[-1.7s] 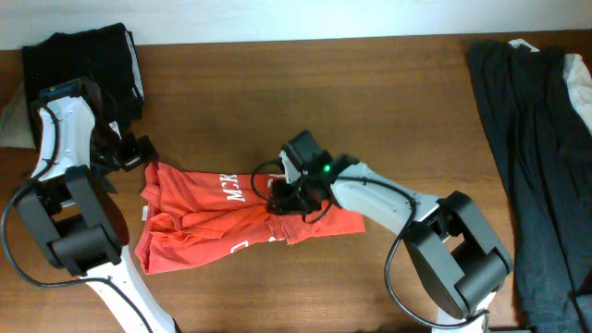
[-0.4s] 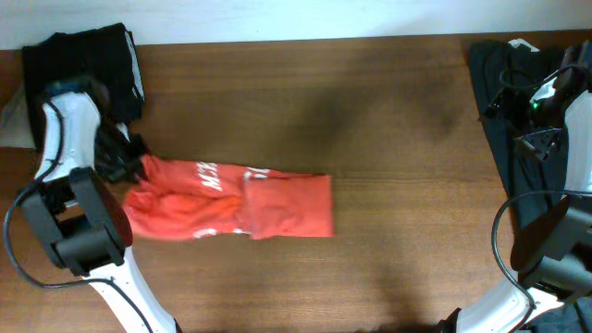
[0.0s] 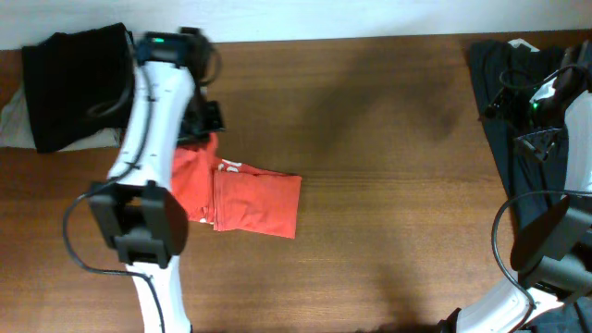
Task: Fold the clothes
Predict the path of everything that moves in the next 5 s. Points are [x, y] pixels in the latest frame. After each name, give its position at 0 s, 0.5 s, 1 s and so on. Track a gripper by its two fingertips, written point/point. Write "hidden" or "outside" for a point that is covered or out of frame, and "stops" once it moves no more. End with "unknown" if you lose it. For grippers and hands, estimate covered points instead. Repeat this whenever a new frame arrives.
red T-shirt with white lettering: [231, 192] [260, 204] [287, 211] [293, 208] [293, 204] [294, 203] [296, 206] [298, 209] [303, 208] [309, 208] [289, 177]
robot's left gripper: [202, 149]/[202, 149] [260, 190]/[261, 190] [305, 192]/[306, 192] [333, 185]/[355, 193] [275, 194]/[309, 202] [328, 227]/[330, 228] [296, 185]/[317, 191] [328, 200]/[342, 204] [234, 143]/[276, 144] [239, 199]/[270, 193] [278, 198]/[280, 197]

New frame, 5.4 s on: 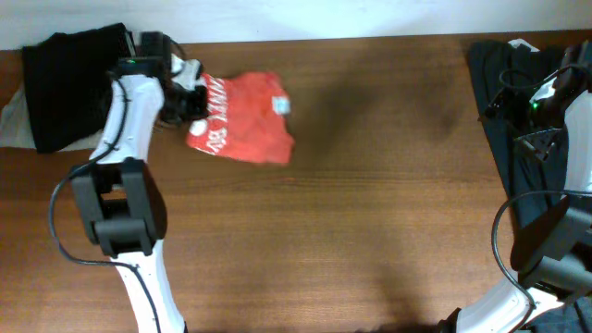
red T-shirt with white lettering: [242, 117] [149, 59] [120, 61] [94, 74] [86, 78] [83, 81] stops
robot's left gripper: [207, 114]/[208, 114] [129, 52]/[130, 52] [62, 50]/[63, 50] [15, 103]/[57, 84] [54, 95]/[54, 95] [60, 46]/[60, 46] [122, 85]/[122, 85] [90, 60]/[90, 60] [78, 32]/[121, 19] [78, 47]/[131, 33] [78, 49]/[131, 35]
robot's right gripper: [480, 118]/[514, 148] [480, 118]/[514, 148] [480, 118]/[514, 148] [480, 118]/[514, 148] [480, 118]/[514, 148] [480, 118]/[514, 148] [480, 118]/[514, 148] [480, 118]/[514, 148] [480, 118]/[514, 148] [456, 103]/[478, 134] [477, 185]/[540, 176]

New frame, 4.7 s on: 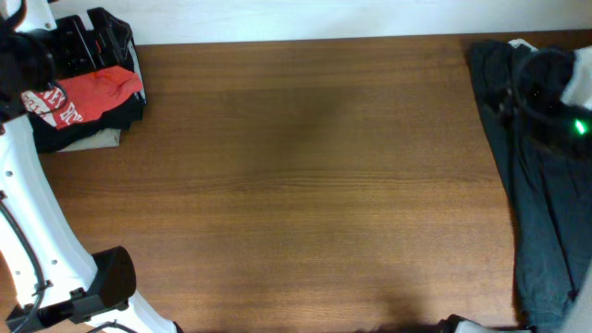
robot's left gripper: [78, 48]/[131, 34] [78, 49]/[131, 35] [79, 49]/[132, 35] [79, 49]/[132, 35] [79, 49]/[132, 35] [80, 51]/[132, 36] [153, 134]/[206, 138] [155, 191]/[208, 198] [152, 211]/[203, 213] stops
robot's right gripper: [478, 99]/[511, 118] [464, 236]/[534, 212] [398, 204]/[448, 181] [404, 203]/[451, 192] [405, 205]/[452, 198] stops

